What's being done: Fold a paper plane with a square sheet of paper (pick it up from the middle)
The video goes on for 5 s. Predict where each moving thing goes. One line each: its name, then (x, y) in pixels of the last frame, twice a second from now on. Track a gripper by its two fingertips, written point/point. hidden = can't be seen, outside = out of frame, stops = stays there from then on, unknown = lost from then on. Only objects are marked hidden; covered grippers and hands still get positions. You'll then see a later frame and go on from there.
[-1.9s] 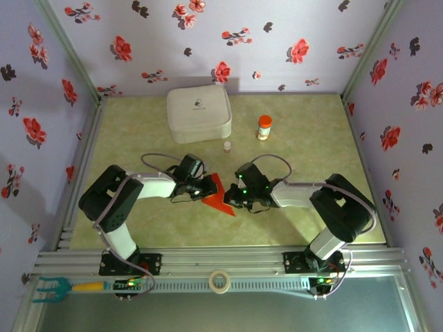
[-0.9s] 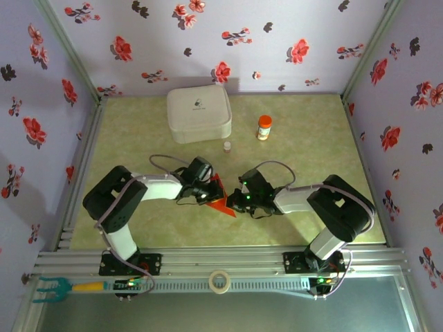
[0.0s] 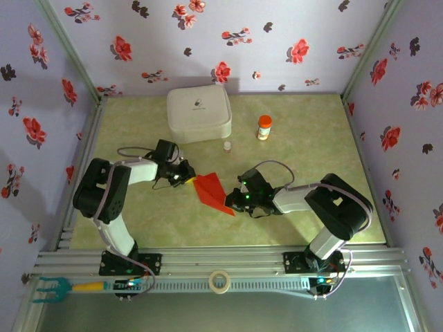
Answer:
red folded paper: (213, 192) (214, 194) (214, 193) (215, 193) (215, 193) (215, 193) (215, 193) (214, 193) (216, 192) (224, 183) (240, 179)
robot's left gripper: (194, 177)/(195, 176) (195, 169)/(197, 168) (214, 189)/(217, 188) (214, 192)/(216, 191) (214, 192)/(216, 191) (214, 192)/(216, 191) (214, 192)/(216, 191) (214, 191)/(217, 190) (210, 179)/(218, 176) (198, 180)/(207, 177) (189, 174)/(198, 172)
robot's right gripper: (226, 205)/(226, 205) (228, 204)/(228, 204) (237, 203)/(242, 206) (235, 212)/(240, 215) (234, 214)/(239, 217) (232, 212)/(236, 215) (230, 207)/(234, 210) (229, 208)/(231, 209) (231, 207)/(232, 207) (236, 197)/(236, 197) (249, 195)/(250, 195)

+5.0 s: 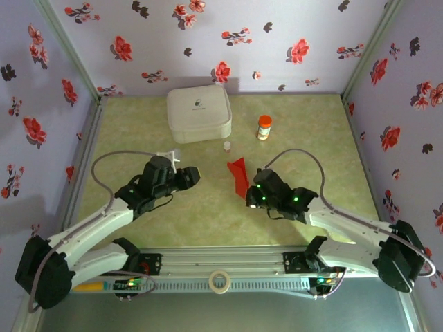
red folded paper: (240, 179) (246, 177) (252, 176) (254, 177) (246, 187) (243, 189) (241, 190) (240, 190) (235, 191) (228, 193) (228, 192)
robot's left gripper: (190, 174)/(199, 172) (177, 177)/(188, 175) (171, 174)/(182, 171) (166, 176)/(180, 172) (157, 175)/(173, 170) (163, 177)/(178, 172) (175, 177)/(188, 174) (175, 177)/(188, 173) (174, 176)/(188, 172) (177, 177)/(190, 173) (194, 182)/(202, 180)
robot's right gripper: (249, 195)/(249, 195) (263, 193)/(264, 193) (270, 191)/(271, 190) (264, 194)/(264, 193) (241, 210)/(244, 208) (238, 200)/(245, 199) (242, 199)/(246, 200) (238, 201)/(241, 202) (234, 203)/(236, 204) (219, 202)/(221, 204) (232, 192)/(236, 196)

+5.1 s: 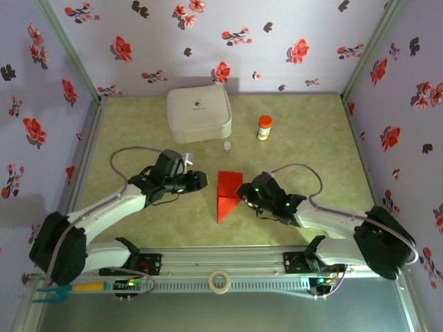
robot's left gripper: (201, 182)/(208, 181) (224, 181)/(228, 181) (223, 187)/(227, 186) (221, 194)/(224, 193) (221, 195)/(224, 194) (221, 195)/(224, 194) (221, 196)/(224, 195) (221, 196)/(224, 195) (221, 196)/(224, 195) (219, 196)/(224, 194) (219, 188)/(224, 186)
robot's right gripper: (239, 191)/(243, 194) (250, 194)/(254, 197) (245, 199)/(249, 202) (238, 196)/(244, 200) (239, 192)/(244, 197) (239, 195)/(245, 200) (237, 189)/(241, 194) (234, 187)/(238, 192) (233, 187)/(236, 190) (235, 188)/(235, 189) (241, 192)/(241, 193)

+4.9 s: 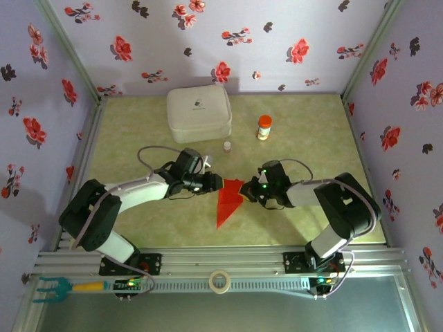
robot's left gripper: (219, 187)/(224, 186) (225, 195)/(228, 194) (226, 198)/(228, 197) (225, 188)/(233, 188) (227, 208)/(237, 215) (225, 210)/(234, 218) (226, 212)/(231, 216) stops

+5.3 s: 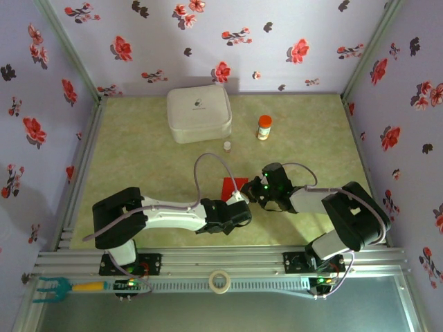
robot's right gripper: (240, 191)/(241, 192) (240, 191)/(241, 191) (240, 191)/(240, 191) (245, 186)/(250, 191) (258, 185)/(263, 191) (250, 187)/(257, 193) (242, 187)/(248, 193) (242, 190)/(244, 192) (240, 188)/(240, 189) stops

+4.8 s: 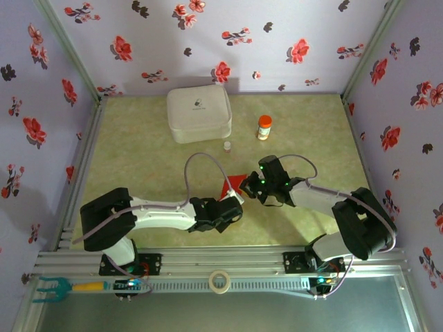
robot's right gripper: (240, 188)/(240, 188) (240, 188)/(241, 188) (240, 188)/(241, 188) (240, 188)/(240, 188) (240, 188)/(240, 188) (240, 188)/(240, 188) (241, 188)/(245, 192) (255, 184)/(262, 191) (252, 188)/(258, 193) (239, 189)/(240, 190) (234, 192)/(235, 193)

